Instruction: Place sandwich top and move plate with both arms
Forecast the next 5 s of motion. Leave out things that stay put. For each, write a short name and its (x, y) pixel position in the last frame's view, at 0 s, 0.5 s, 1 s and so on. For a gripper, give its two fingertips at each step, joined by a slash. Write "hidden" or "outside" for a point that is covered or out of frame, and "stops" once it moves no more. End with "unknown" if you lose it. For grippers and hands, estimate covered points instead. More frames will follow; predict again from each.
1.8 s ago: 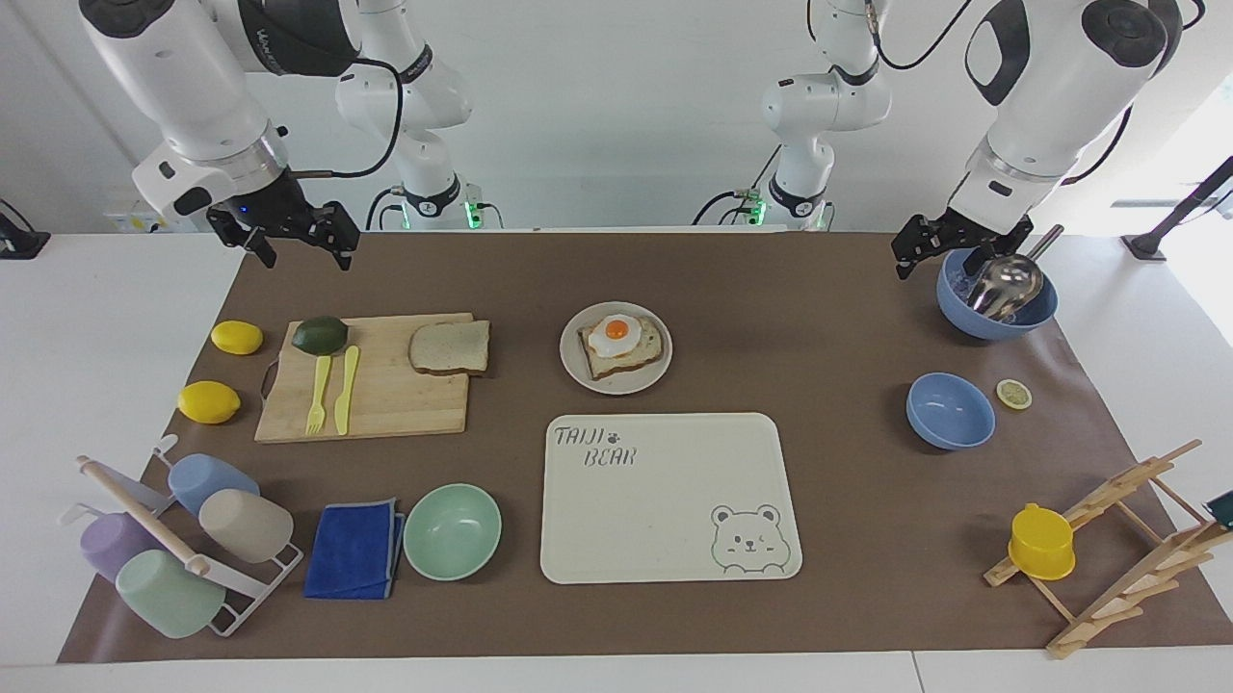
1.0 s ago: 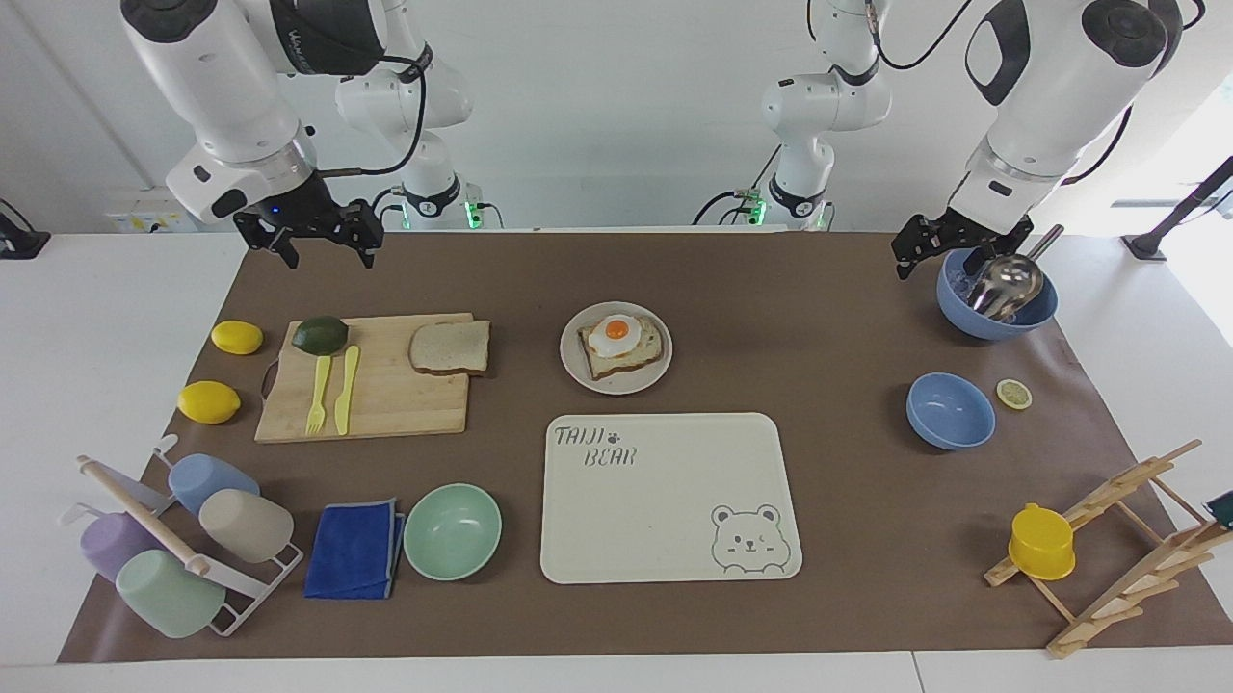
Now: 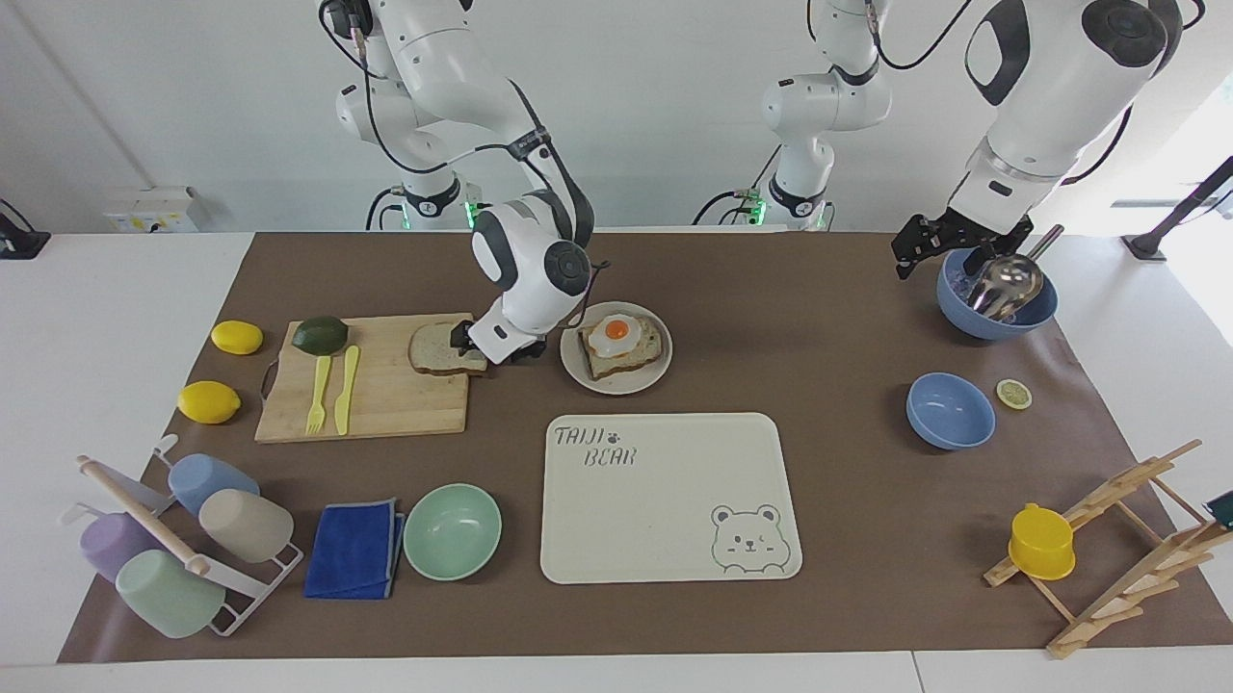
plain bread slice: (449, 346) (447, 348) (444, 348) (550, 342) (592, 329) (611, 333) stops
robot's left gripper: (905, 273)/(968, 269) (905, 273)/(968, 269) (905, 270)/(968, 266) (905, 270)/(968, 266) (905, 270)/(968, 266) (905, 272)/(967, 268) (892, 287)/(953, 281) (774, 325)/(827, 321) (684, 339)/(731, 340) (663, 342)/(701, 344) (664, 346)/(688, 346)
robot's right gripper: (461, 352)/(509, 358) (455, 341)/(496, 346) (469, 339)/(480, 340) (574, 319)/(578, 319) (624, 306)/(628, 306) (627, 311)/(644, 310) (570, 327)/(625, 328) (398, 305)/(461, 312) (288, 263)/(357, 263) (284, 262)/(351, 261) (274, 257)/(341, 257)

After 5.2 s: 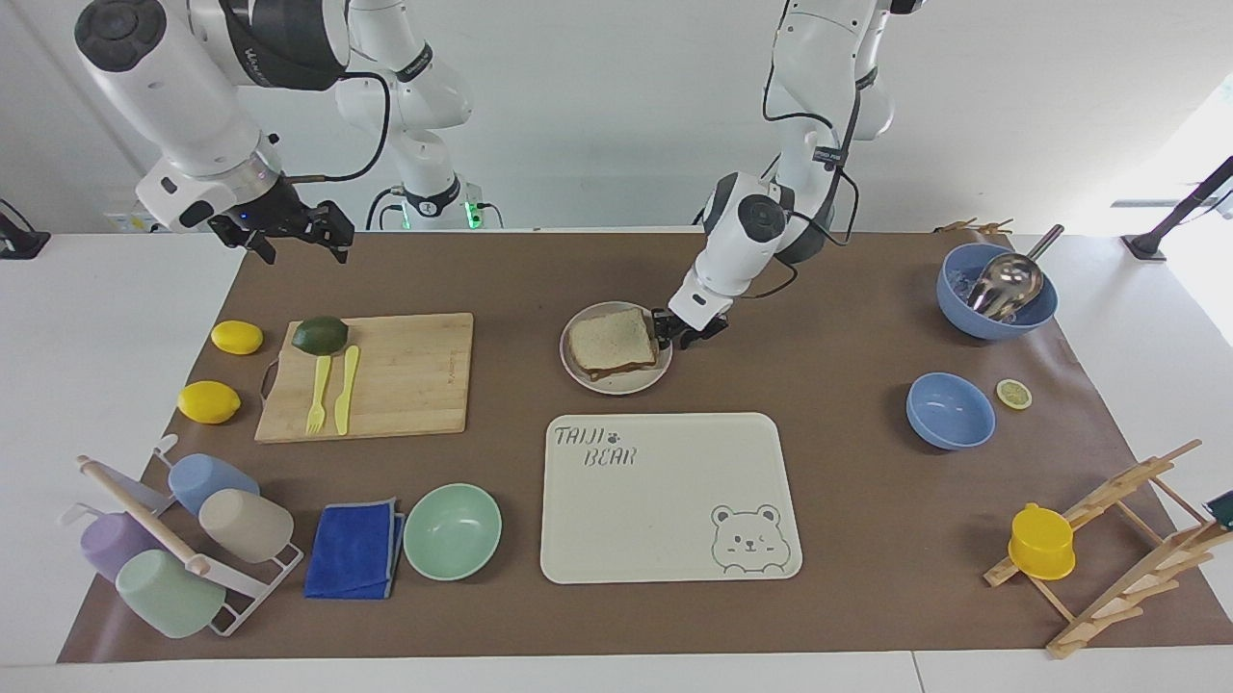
plain bread slice: (613, 341) (615, 345) (634, 371) (663, 442) (676, 482) (680, 502) stops
round white plate: (616, 348) (617, 349) (638, 369) (667, 436) (680, 474) (682, 497) stops
bread slice with fried egg: (620, 345) (620, 349) (642, 371) (669, 441) (682, 480) (684, 499) stops
robot's left gripper: (660, 348)/(679, 348) (664, 348)/(668, 348) (693, 359)/(695, 359) (735, 423)/(737, 423) (743, 476)/(745, 476) (740, 479)/(749, 478) (783, 462)/(833, 456) (876, 356)/(935, 348) (870, 274)/(930, 269) (884, 275)/(944, 269) (906, 266)/(969, 258)

